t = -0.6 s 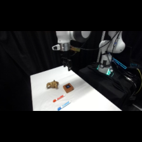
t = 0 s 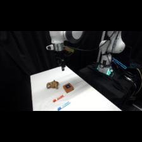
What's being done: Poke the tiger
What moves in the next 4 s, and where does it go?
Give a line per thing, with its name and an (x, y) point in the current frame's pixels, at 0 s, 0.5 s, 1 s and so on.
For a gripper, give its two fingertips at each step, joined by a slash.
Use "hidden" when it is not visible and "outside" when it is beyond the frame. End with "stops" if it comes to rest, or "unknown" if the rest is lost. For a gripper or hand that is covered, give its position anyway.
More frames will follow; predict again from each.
black robot gripper: (63, 71)/(60, 67) (54, 72)/(51, 69) (46, 73)/(44, 72) (48, 78)/(48, 77) (52, 83)/(52, 83) (54, 86)/(54, 85) (53, 82)/(52, 81) (51, 74)/(51, 73) (50, 65)/(49, 64)

